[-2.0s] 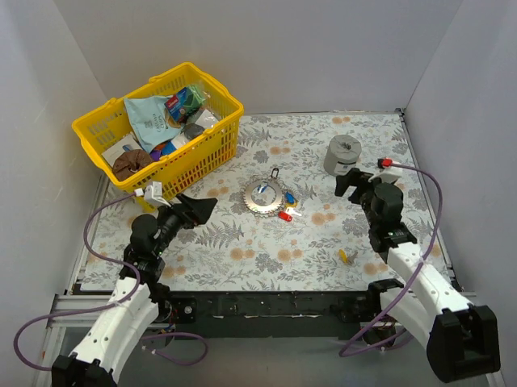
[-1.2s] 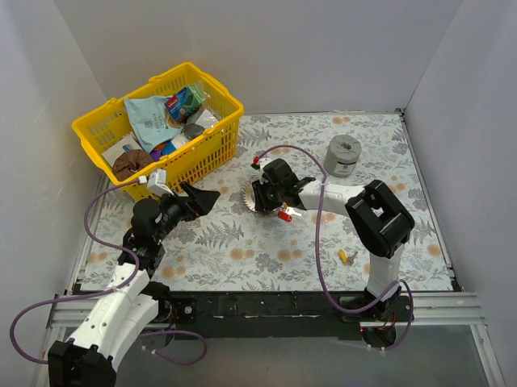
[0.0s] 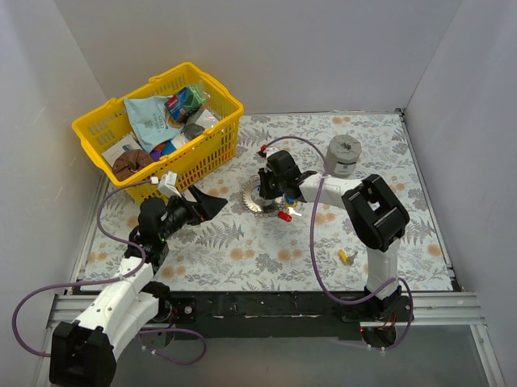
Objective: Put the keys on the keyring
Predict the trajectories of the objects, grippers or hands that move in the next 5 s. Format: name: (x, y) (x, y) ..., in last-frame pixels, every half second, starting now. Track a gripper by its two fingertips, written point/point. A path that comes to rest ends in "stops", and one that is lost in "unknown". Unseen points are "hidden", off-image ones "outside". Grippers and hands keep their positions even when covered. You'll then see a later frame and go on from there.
metal disc keyring with tagged keys: (265, 197) (265, 199) (266, 204) (266, 204) (266, 204) (266, 204) (266, 204) (265, 210) (264, 218) (263, 226) (262, 227)
robot's left gripper: (210, 204)/(226, 199) (213, 206)/(228, 199) (227, 208)/(243, 193) (226, 192)/(240, 181) (240, 193)/(263, 186) (232, 206)/(258, 204) (232, 206)/(258, 207) (244, 207)/(257, 208) (243, 220)/(256, 220) (227, 231)/(253, 234) (239, 212)/(268, 213)
robot's right gripper: (260, 194)/(260, 194) (264, 206)/(264, 206) (269, 171)/(269, 171) (307, 198)/(307, 198) (303, 199)/(303, 199) (295, 203)/(297, 203) (288, 203)/(290, 203) (290, 206)/(292, 206) (290, 207)/(292, 206) (289, 207)/(291, 207) (289, 212)/(297, 211)

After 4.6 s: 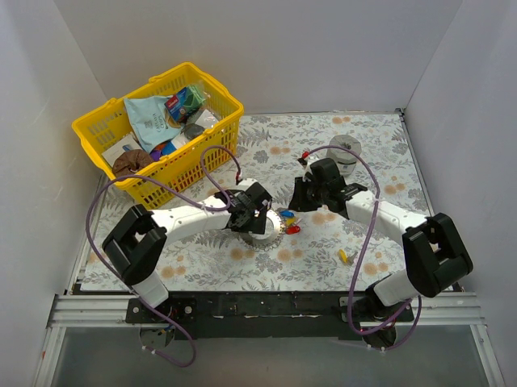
robot's left gripper: (227, 225)/(256, 228) (238, 210)/(267, 210) (220, 209)/(248, 203) (224, 217)/(251, 214) (229, 226)/(255, 223) (234, 227)/(259, 223) (234, 227)/(258, 223) (229, 224)/(254, 222) (228, 224)/(252, 222) (236, 224)/(253, 223) (242, 218)/(256, 217)
robot's right gripper: (289, 206)/(292, 206) (288, 214)/(300, 212) (285, 215)/(303, 211) (284, 220)/(302, 217) (278, 217)/(291, 215) (277, 224)/(283, 223) (276, 230)/(280, 229) (273, 221)/(280, 219) (274, 221)/(281, 219) (276, 227)/(282, 225) (275, 242)/(281, 240)

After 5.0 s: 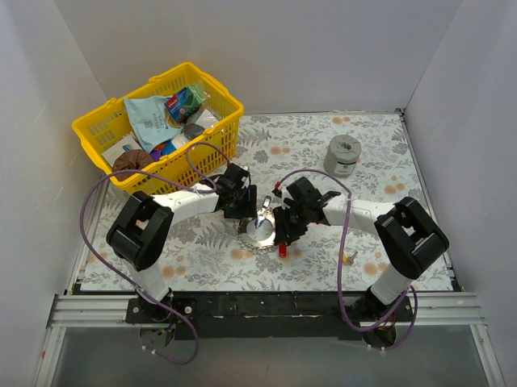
metal disc keyring with tagged keys: (260, 230) (261, 231) (262, 231) (262, 231) (262, 231) (261, 233) (259, 238) stops
robot's left gripper: (242, 217)/(256, 217) (234, 212)/(254, 211) (225, 223)/(246, 221) (228, 230)/(248, 227) (232, 230)/(250, 227) (236, 225)/(255, 223) (240, 220)/(258, 218) (239, 219)/(258, 218) (235, 219)/(254, 218) (232, 224)/(250, 223) (232, 224)/(250, 223)
robot's right gripper: (275, 243)/(281, 241) (270, 229)/(277, 227) (271, 220)/(279, 217) (281, 213)/(289, 212) (278, 220)/(285, 219) (275, 228)/(282, 227) (274, 240)/(281, 239) (270, 236)/(278, 234) (274, 224)/(282, 221) (274, 218)/(280, 213) (273, 225)/(280, 216)

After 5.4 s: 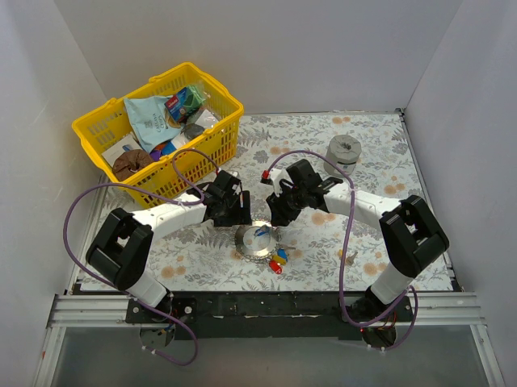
robot's right gripper: (271, 224)/(276, 217) (273, 227)/(277, 222) (274, 226)/(276, 224) (276, 225)/(276, 225) (273, 227)/(273, 227) (272, 226)/(277, 220) (275, 228)/(281, 220) (275, 231)/(279, 225) (277, 228)/(278, 228) stops

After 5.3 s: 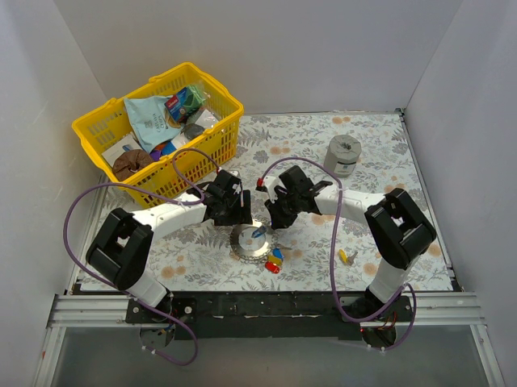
metal disc keyring with tagged keys: (253, 240) (252, 239) (249, 231) (252, 221) (258, 218) (255, 219) (260, 214) (266, 215) (266, 217) (266, 219) (266, 221)
robot's left gripper: (232, 223)/(251, 222) (232, 216)/(252, 215) (233, 197)/(254, 200) (240, 189)/(259, 199) (242, 186)/(259, 202) (247, 191)/(259, 205) (252, 193)/(261, 210) (253, 195)/(255, 212) (257, 193)/(257, 207) stops
robot's right gripper: (272, 227)/(272, 227) (271, 226)/(271, 226) (264, 212)/(264, 212) (260, 204)/(260, 204) (259, 202)/(259, 202) (257, 203)/(257, 203) (265, 198)/(265, 198) (271, 197)/(271, 197) (269, 199)/(269, 199) stops

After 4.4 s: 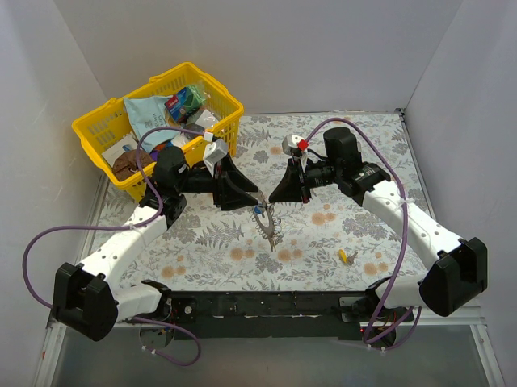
metal disc keyring with tagged keys: (266, 219) (266, 221) (270, 219) (271, 219) (266, 217) (265, 216) (264, 217) (267, 214) (274, 214) stops
robot's left gripper: (258, 190)/(258, 201) (258, 192)/(259, 202) (258, 197)/(259, 206) (261, 211)/(262, 217) (274, 213)/(279, 218) (271, 210)/(280, 216) (269, 214)/(277, 219) (271, 210)/(274, 211) (275, 210)/(277, 211) (269, 211)/(271, 212) (267, 214)/(268, 215)
robot's right gripper: (268, 198)/(268, 198) (268, 200)/(268, 200) (273, 204)/(273, 204) (275, 202)/(275, 202) (276, 201)/(276, 201) (276, 201)/(276, 201) (276, 201)/(276, 201) (275, 197)/(275, 197) (276, 199)/(285, 191) (276, 218)/(280, 212) (272, 224)/(273, 221)

